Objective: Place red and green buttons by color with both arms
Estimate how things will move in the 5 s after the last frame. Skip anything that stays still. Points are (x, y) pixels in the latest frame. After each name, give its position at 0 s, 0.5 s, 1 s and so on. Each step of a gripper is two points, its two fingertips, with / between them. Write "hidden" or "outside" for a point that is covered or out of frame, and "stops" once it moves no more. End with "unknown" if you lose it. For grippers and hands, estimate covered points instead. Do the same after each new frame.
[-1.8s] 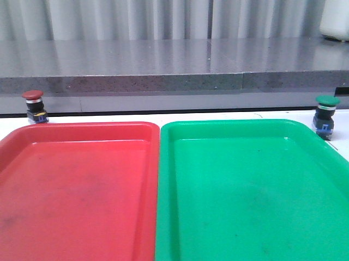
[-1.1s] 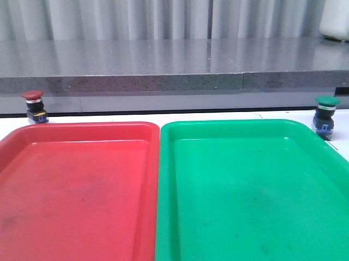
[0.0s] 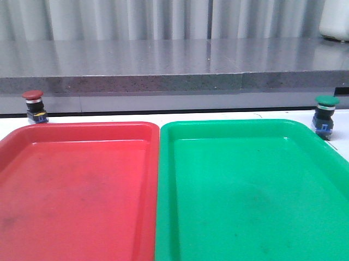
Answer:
red push button: (35, 107) (35, 107) (35, 107) (35, 107) (35, 107) (35, 107) (35, 107) (37, 107) (35, 93) (52, 95) (77, 136)
robot's left gripper: outside outside outside outside (3, 97)/(43, 95) (28, 120)/(63, 115) (27, 122)/(61, 118) (37, 123)/(57, 121) (38, 115)/(50, 113) (51, 97)/(65, 97) (89, 157)/(102, 160)

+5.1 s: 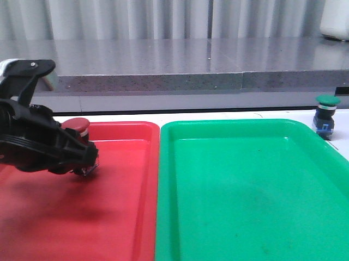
green push button: (325, 117) (325, 117) (325, 117) (325, 117) (325, 117) (325, 117) (325, 117) (325, 117) (325, 117) (325, 117) (322, 92)
robot's left gripper: (89, 165)/(102, 167) (86, 173)/(103, 176) (73, 149)/(112, 153) (53, 78)/(96, 77) (11, 17)/(14, 17) outside outside stops
robot's right gripper: outside outside outside outside outside outside outside (319, 112)/outside (305, 117)/(342, 125) (313, 124)/(332, 129) (315, 94)/(332, 96)

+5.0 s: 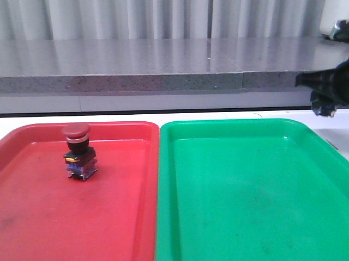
green push button: (325, 94) (270, 66) (263, 117) (258, 154) stops
robot's right gripper: (314, 99)/(332, 102) (254, 76)/(271, 74) (243, 144)/(260, 141) (239, 164)/(256, 162) (232, 169)/(262, 164) (229, 171)/(265, 165) (230, 171)/(266, 164) (242, 181)/(280, 176) (295, 210)/(323, 207) (328, 194)/(329, 194) outside

